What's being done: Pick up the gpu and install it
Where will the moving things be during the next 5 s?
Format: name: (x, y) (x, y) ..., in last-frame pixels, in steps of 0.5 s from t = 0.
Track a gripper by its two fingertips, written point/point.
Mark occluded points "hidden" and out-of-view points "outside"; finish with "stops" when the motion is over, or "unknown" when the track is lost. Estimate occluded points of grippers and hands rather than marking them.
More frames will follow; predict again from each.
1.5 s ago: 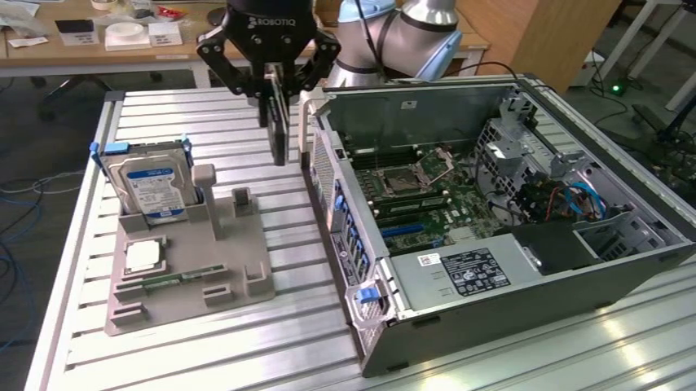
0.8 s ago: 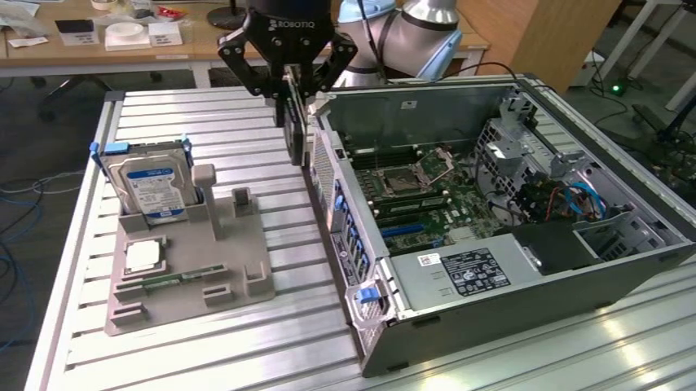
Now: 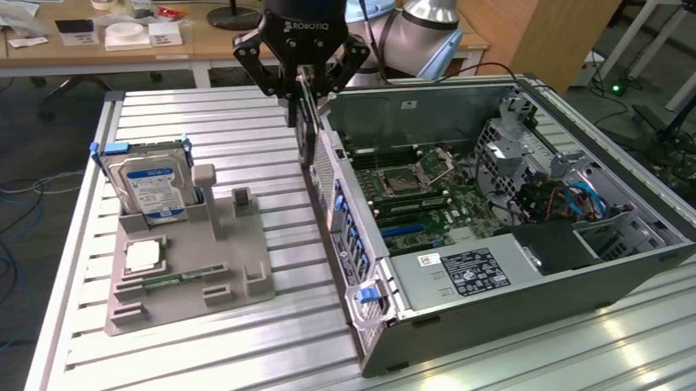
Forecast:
graphics card: (306, 118) (318, 118) (329, 117) (341, 117) (353, 116) (369, 115) (386, 113) (403, 112) (421, 111) (436, 109) (450, 108)
gripper: (308, 123)/(292, 123) (317, 122)/(302, 123) (326, 123)/(310, 124) (337, 122)/(322, 123) (350, 122)/(335, 122) (366, 120)/(351, 121) (381, 119)/(367, 120) (398, 118)/(384, 119) (413, 117)/(400, 118) (428, 116)/(415, 116) (442, 115)/(430, 115)

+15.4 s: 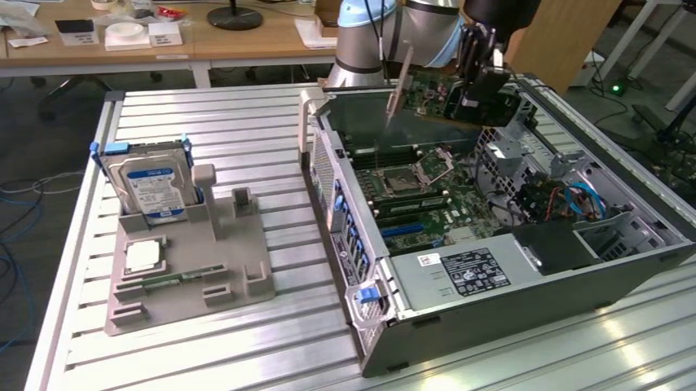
graphics card: (456, 99) (456, 99) (456, 99) (456, 99) (455, 98) (454, 97) (453, 101) (452, 107) (451, 114) (450, 121) (450, 121)
gripper: (457, 110)/(460, 118) (457, 110)/(460, 118) (456, 110)/(461, 118) (460, 110)/(465, 118) (461, 109)/(466, 117) (456, 105)/(461, 113) (454, 106)/(460, 115) (453, 109)/(459, 117) (453, 116)/(459, 125) (453, 125)/(458, 134) (453, 127)/(458, 136)

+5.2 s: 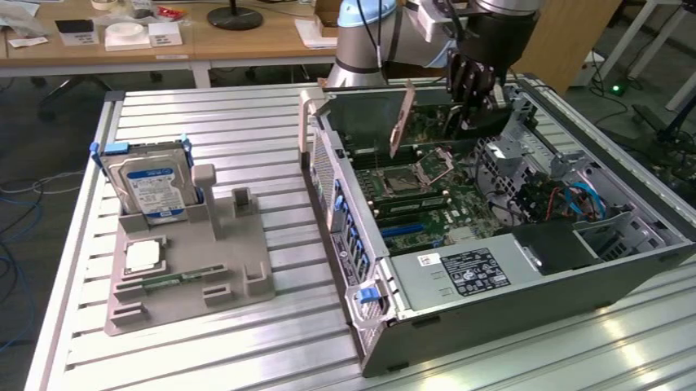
graphics card: (450, 122) (448, 126) (447, 129) (445, 131) (444, 132) (443, 136) (441, 140) (440, 144) (437, 149) (434, 155) (431, 159)
gripper: (454, 129)/(459, 137) (453, 133)/(458, 142) (451, 136)/(456, 145) (449, 137)/(454, 146) (448, 139)/(453, 147) (447, 141)/(452, 150) (446, 143)/(451, 152) (445, 148)/(449, 157) (443, 154)/(448, 163) (439, 159)/(443, 168) (436, 163)/(440, 172)

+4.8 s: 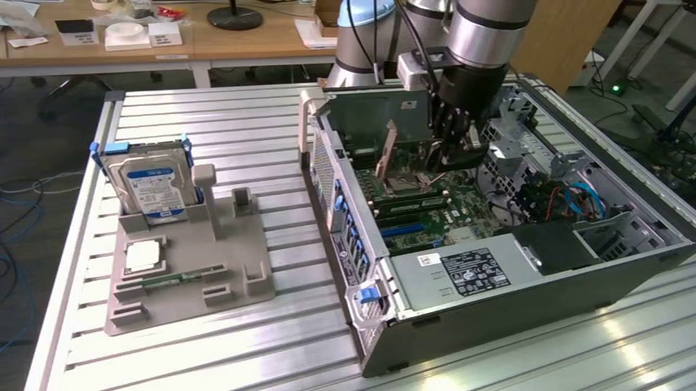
graphics card: (432, 157) (431, 161) (431, 165) (429, 168) (426, 171) (422, 175) (419, 179) (415, 184) (413, 189) (412, 192) (410, 195)
gripper: (436, 162)/(440, 170) (437, 166)/(441, 175) (436, 170)/(441, 179) (434, 173)/(439, 182) (431, 176)/(436, 185) (427, 180)/(432, 189) (424, 185)/(429, 194) (421, 189)/(426, 198) (418, 194)/(423, 203) (416, 198)/(421, 207) (416, 202)/(420, 212)

